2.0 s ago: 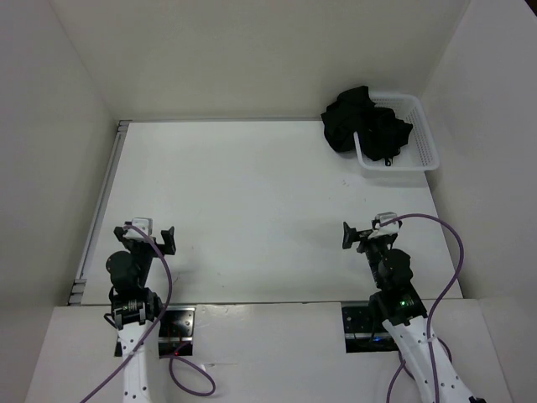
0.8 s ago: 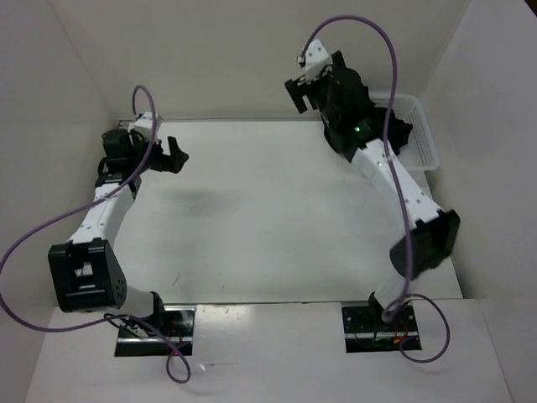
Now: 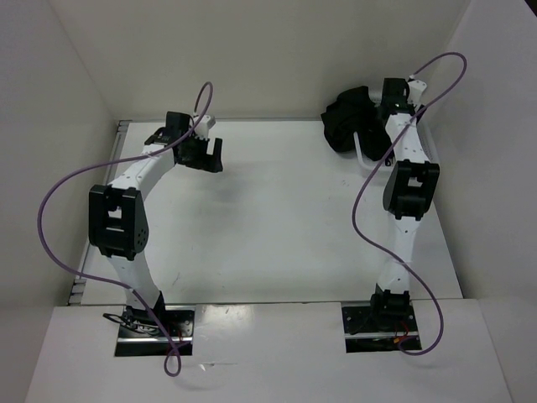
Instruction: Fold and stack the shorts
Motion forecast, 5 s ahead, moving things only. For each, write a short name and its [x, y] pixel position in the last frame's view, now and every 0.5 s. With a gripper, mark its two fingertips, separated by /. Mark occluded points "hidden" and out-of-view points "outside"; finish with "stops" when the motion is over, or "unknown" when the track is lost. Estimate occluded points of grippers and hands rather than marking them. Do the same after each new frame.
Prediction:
black shorts: [363, 124] [363, 124] [363, 124] [361, 123] [355, 121] [352, 109] [290, 150] [246, 180] stops
robot's left gripper: [200, 164]/[222, 169] [198, 165]/[220, 169] [197, 165]/[219, 170] [198, 164]/[220, 168] [200, 156]/[222, 161] [197, 145]/[220, 151] [156, 150]/[184, 153] [177, 175]/[201, 179] [202, 199]/[224, 206] [203, 208]/[224, 215] [203, 208]/[225, 215]
robot's right gripper: [389, 120]/[409, 130] [379, 131]/[395, 139] [380, 138]/[380, 138] [377, 122]/[377, 122] [376, 101]/[376, 101] [358, 21]/[358, 21] [278, 48]/[278, 48] [267, 128]/[292, 126] [267, 178]/[286, 173] [267, 193]/[282, 186] [264, 192]/[264, 192]

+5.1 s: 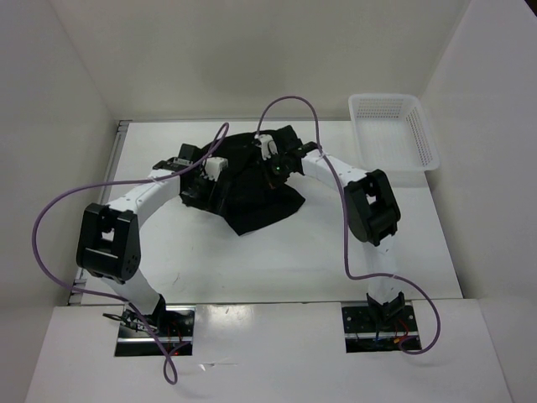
black shorts: [245, 180] [245, 180] [245, 180] [245, 181] [243, 180] [240, 179] [238, 178] [237, 170] [230, 140] [237, 170] [238, 175]
robot's left gripper: [205, 209]/[226, 215] [208, 218]/[228, 223] [206, 219]/[227, 225] [206, 219]/[227, 225] [206, 219]/[227, 225] [200, 215]/[221, 219] [209, 210]/[226, 213] [218, 207]/[218, 207] [174, 133]/[174, 133] [175, 158]/[175, 158] [175, 165]/[194, 164]
robot's right gripper: [262, 189]/[262, 189] [256, 193]/[263, 188] [255, 208]/[267, 200] [255, 208]/[267, 201] [252, 200]/[253, 200] [243, 170]/[243, 170] [246, 160]/[246, 160] [258, 146]/[258, 146] [299, 121]/[299, 121] [301, 166]/[301, 166] [303, 184]/[303, 184]

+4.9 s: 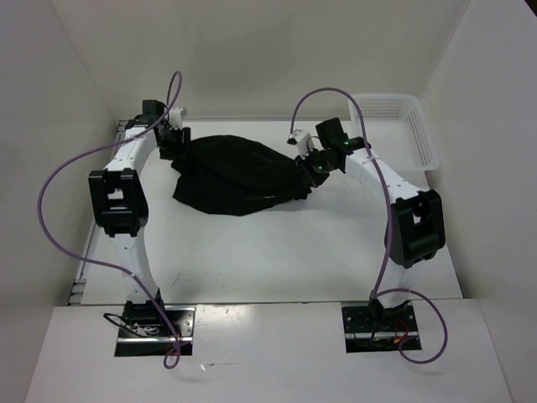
black shorts: [238, 175] [238, 175] [237, 175] [239, 164] [238, 135] [256, 202] [254, 211] [255, 218] stops
robot's left gripper: [179, 159]/[193, 159] [163, 186]/[180, 184] [175, 200]/[187, 197] [173, 157]/[173, 157] [152, 126]/[152, 126] [176, 234]/[176, 234] [169, 253]/[177, 252] [166, 214]/[181, 213] [180, 195]/[193, 196] [188, 190]/[192, 190] [212, 156]/[227, 159]
robot's right gripper: [303, 185]/[303, 185] [302, 185]/[302, 185] [302, 185]/[302, 185] [294, 142]/[294, 142] [305, 135]/[305, 135] [324, 238]/[324, 238] [327, 254]/[328, 250] [312, 221]/[322, 203] [309, 175]/[317, 169] [316, 175]/[325, 170] [317, 170]/[326, 164]

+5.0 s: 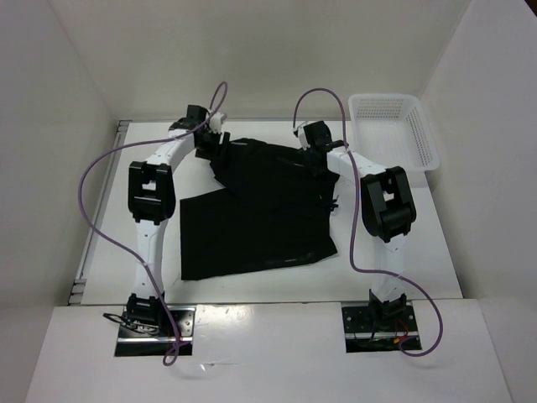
black shorts: [258, 216] [258, 217] [256, 218] [256, 218] [256, 218] [256, 218] [253, 207] [255, 195] [252, 207] stops
robot's left gripper: [213, 159]/[228, 162] [225, 170]/[225, 170] [202, 172]/[217, 174] [209, 159]/[224, 161] [230, 170]/[230, 170] [226, 170]/[226, 170] [222, 125]/[222, 125] [202, 167]/[202, 167] [182, 205]/[196, 207] [190, 206]/[196, 206] [189, 207]/[200, 207]
robot's right gripper: [317, 170]/[327, 163] [319, 168]/[328, 162] [320, 174]/[321, 173] [310, 171]/[320, 164] [308, 173]/[320, 163] [312, 172]/[314, 170] [316, 155]/[316, 155] [303, 169]/[303, 169] [314, 203]/[314, 203] stops

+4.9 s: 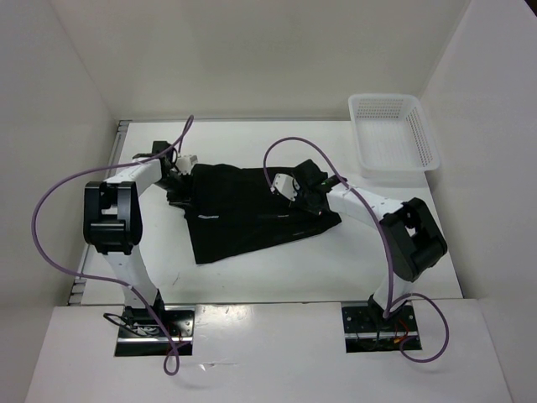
black shorts: [251, 211] [251, 211] [251, 211] [252, 211] [260, 213] [264, 220] [262, 225] [260, 225] [258, 218] [253, 205] [251, 199]
robot's left gripper: [190, 209]/[199, 209] [196, 206]/[207, 208] [200, 212]/[200, 212] [188, 195]/[188, 195] [200, 226]/[200, 226] [201, 256]/[201, 256] [190, 235]/[201, 236] [194, 199]/[208, 200] [201, 201]/[201, 201] [194, 163]/[207, 165] [182, 200]/[182, 200]
robot's right gripper: [313, 205]/[313, 205] [313, 205]/[313, 205] [313, 205]/[313, 205] [317, 208]/[317, 208] [332, 188]/[332, 188] [333, 219]/[333, 219] [334, 216]/[337, 195] [308, 212]/[309, 207] [313, 226]/[313, 224] [296, 208]/[297, 206] [315, 188]/[327, 179]

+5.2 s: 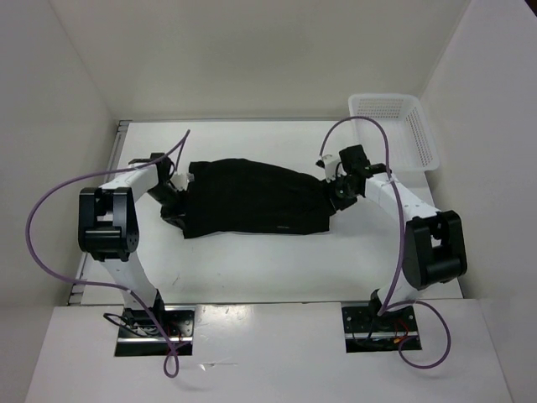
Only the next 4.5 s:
black shorts: [251, 198] [251, 198] [251, 198] [251, 198] [253, 197] [256, 187] [253, 199] stops
robot's left gripper: [187, 229]/[189, 229] [186, 241]/[194, 240] [184, 232]/[193, 231] [189, 231]/[190, 231] [191, 214]/[191, 214] [186, 160]/[186, 160] [188, 236]/[188, 236] [182, 234]/[186, 233] [175, 178]/[185, 178] [200, 176]/[210, 177]
robot's right gripper: [322, 214]/[334, 208] [316, 223]/[329, 221] [314, 228]/[328, 227] [315, 222]/[327, 221] [324, 213]/[324, 213] [320, 166]/[320, 166] [327, 216]/[327, 216] [327, 234]/[338, 220] [308, 184]/[308, 184] [305, 196]/[305, 196]

